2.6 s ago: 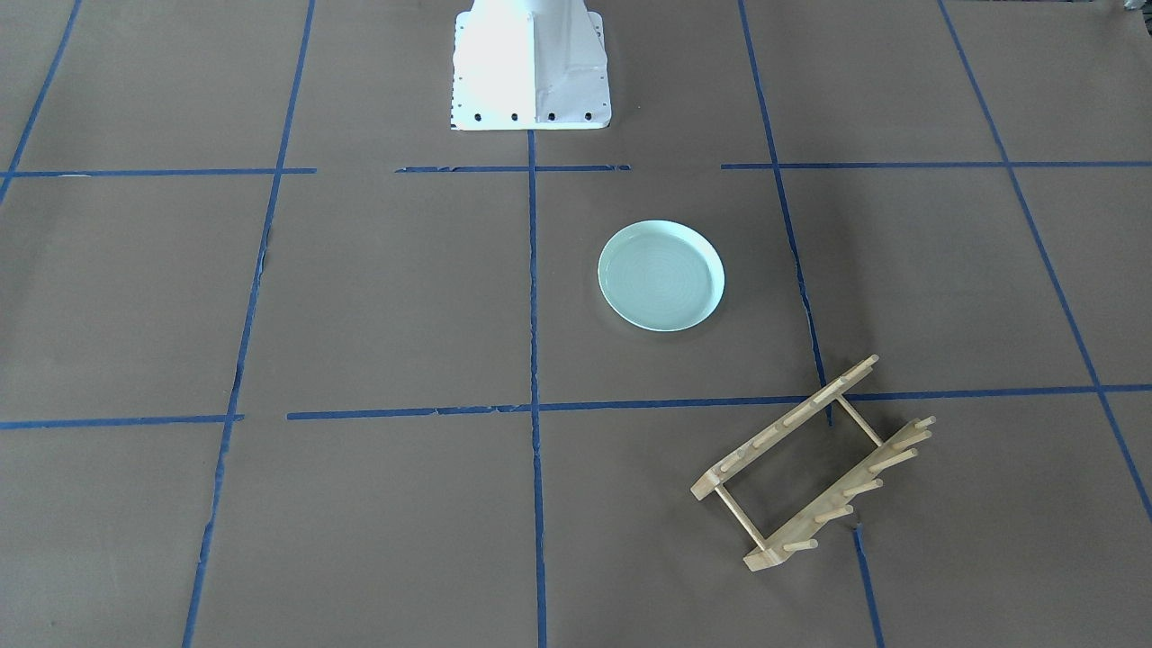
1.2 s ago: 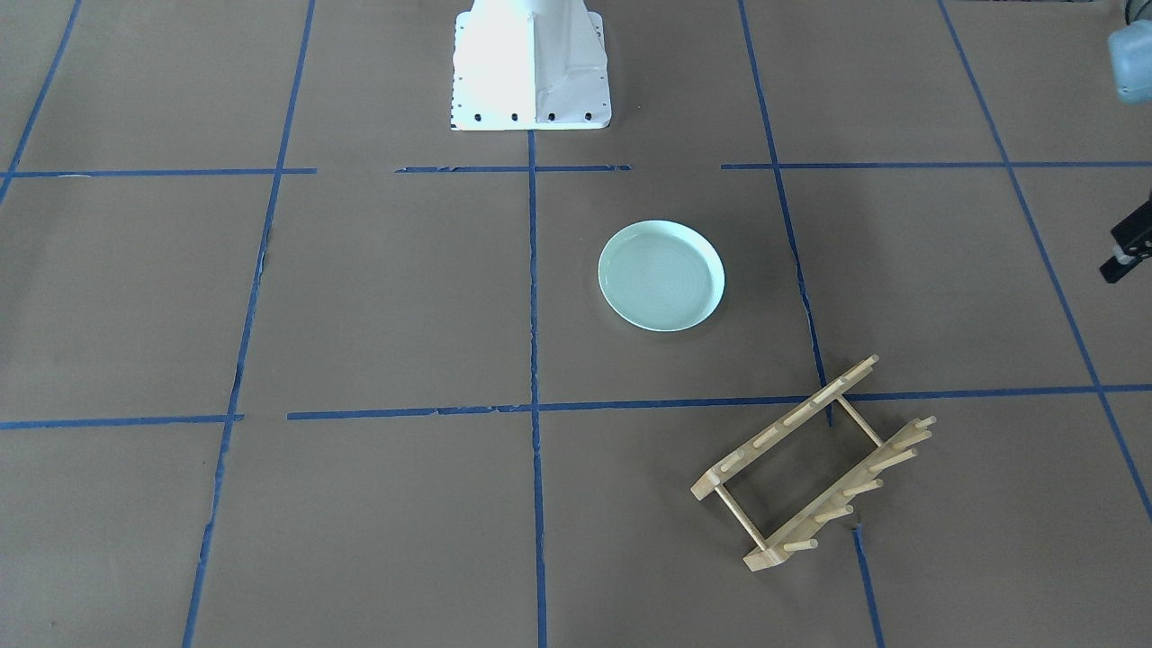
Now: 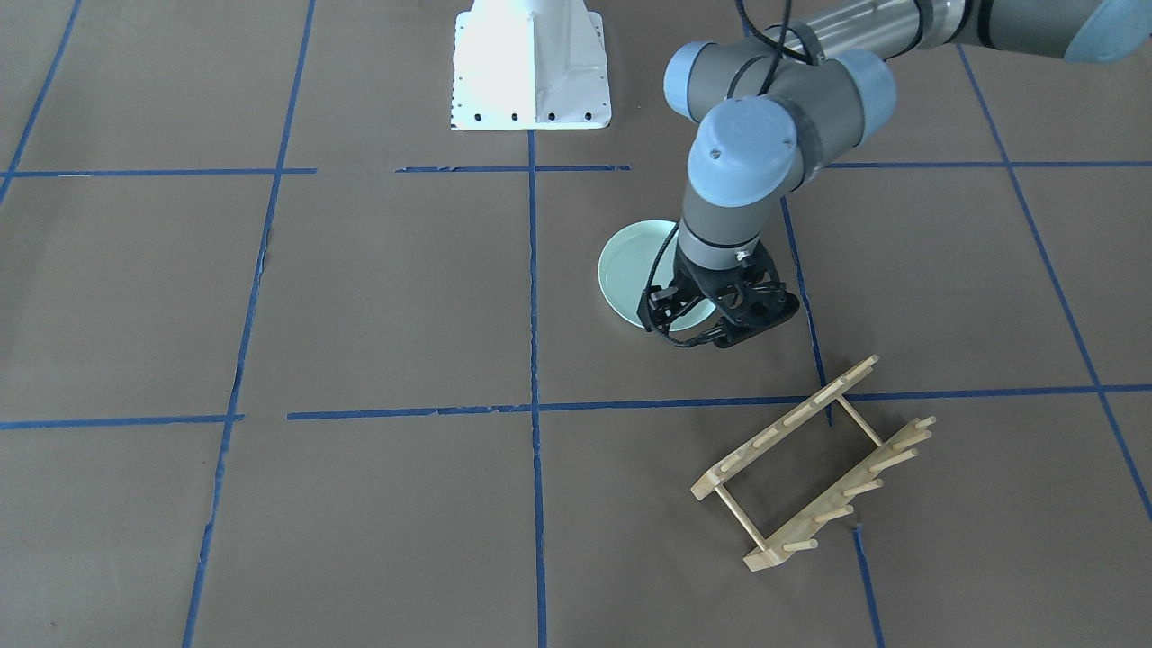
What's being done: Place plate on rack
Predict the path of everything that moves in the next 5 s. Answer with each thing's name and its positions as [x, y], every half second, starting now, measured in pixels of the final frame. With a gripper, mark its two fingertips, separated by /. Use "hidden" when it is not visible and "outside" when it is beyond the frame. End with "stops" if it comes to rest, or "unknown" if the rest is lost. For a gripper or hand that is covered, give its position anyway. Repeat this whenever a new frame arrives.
light green plate: [661, 275] [661, 275] [661, 275] [661, 275] [662, 275] [660, 279] [658, 285] [708, 304] [757, 323] [809, 362] [856, 431]
robot's left gripper: [727, 302]/[666, 328] [652, 289]/[599, 319] [632, 291]/[594, 312] [626, 301]/[603, 314] [620, 307]/[611, 312] [619, 309]/[616, 310] [598, 296]/[596, 297] [595, 299]/[593, 300] [690, 299]/[688, 299] [783, 326]/[782, 326] [856, 428]/[855, 428]

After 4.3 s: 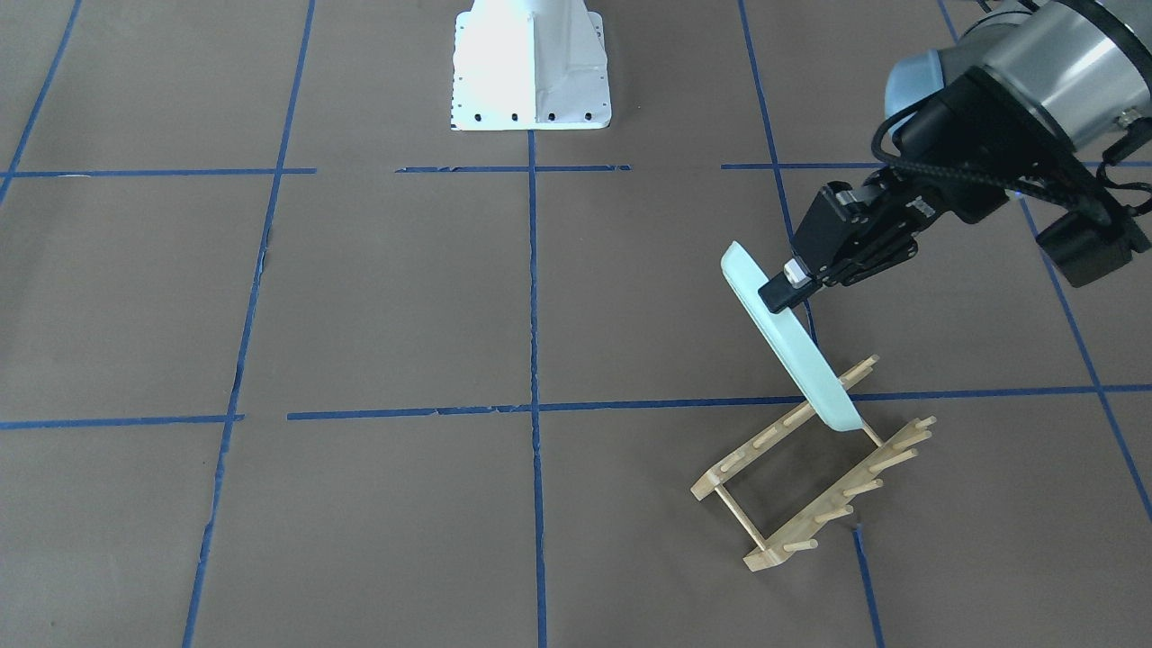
light green plate: [792, 337] [850, 419] [859, 446] [863, 467] [861, 485] [839, 487] [842, 479] [821, 483] [801, 486] stops
robot's left gripper: [765, 305]/[763, 304] [832, 394]/[831, 394] [904, 459]/[904, 459] [880, 433]/[879, 432] [862, 446]/[861, 445] [833, 455]/[833, 454] [839, 446]/[839, 445] [817, 435]/[817, 434] [809, 433]/[805, 430] [862, 439]/[845, 427] [950, 416]/[917, 411]

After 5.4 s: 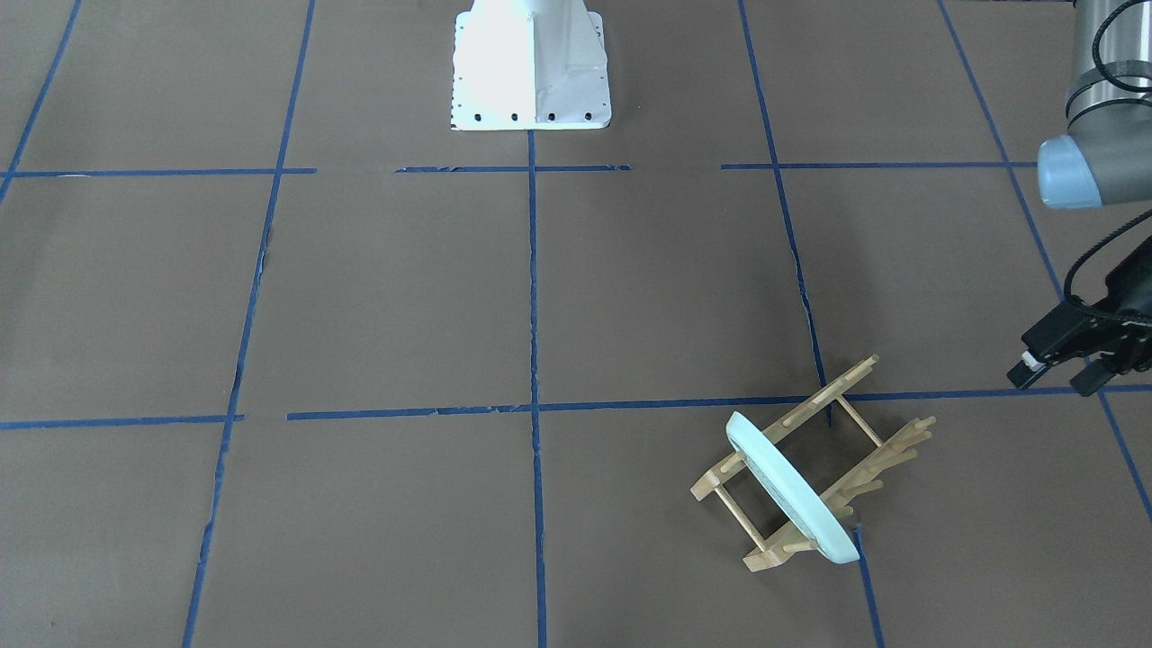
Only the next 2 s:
robot's left gripper: [1073, 393]/[1013, 385] outside/[1124, 325] outside outside outside

